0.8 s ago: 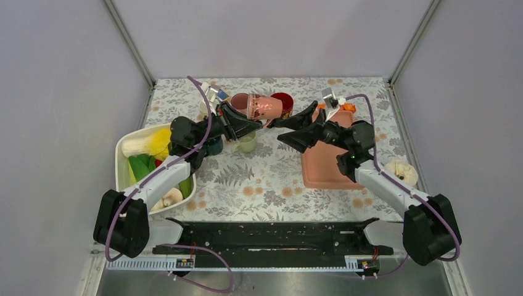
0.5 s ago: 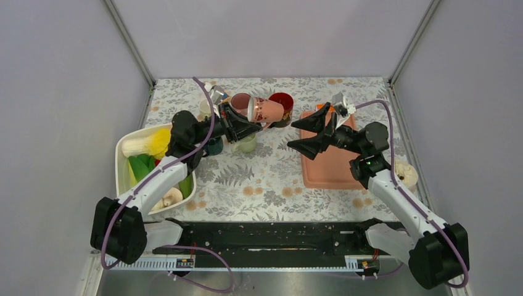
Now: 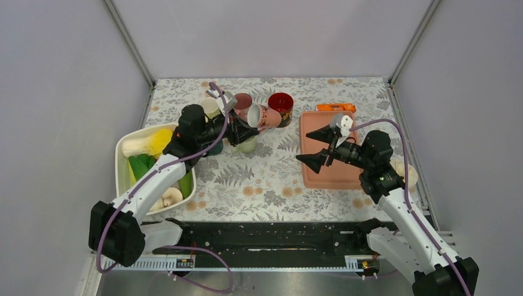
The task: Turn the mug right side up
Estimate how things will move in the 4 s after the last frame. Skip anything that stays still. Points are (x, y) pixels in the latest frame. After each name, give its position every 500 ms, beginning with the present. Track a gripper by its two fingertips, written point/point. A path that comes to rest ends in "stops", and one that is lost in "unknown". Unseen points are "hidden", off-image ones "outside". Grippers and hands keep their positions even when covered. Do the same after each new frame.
small pink patterned mug: (264, 117) (274, 127) (279, 136) (280, 139) stops
robot's left gripper: (258, 129)/(259, 131) (267, 138)/(269, 139) (271, 147)/(273, 149) (274, 148)/(276, 149) (272, 150)/(275, 151) (268, 145)/(284, 153) (263, 135)/(276, 154) (237, 158)/(240, 184) (222, 182)/(224, 211)
robot's right gripper: (296, 155)/(306, 134) (310, 148)/(328, 130) (322, 137)/(344, 124) (323, 138)/(345, 124) (323, 138)/(345, 125) (323, 138)/(346, 124) (319, 152)/(338, 133) (318, 187)/(329, 161) (324, 212)/(329, 180)

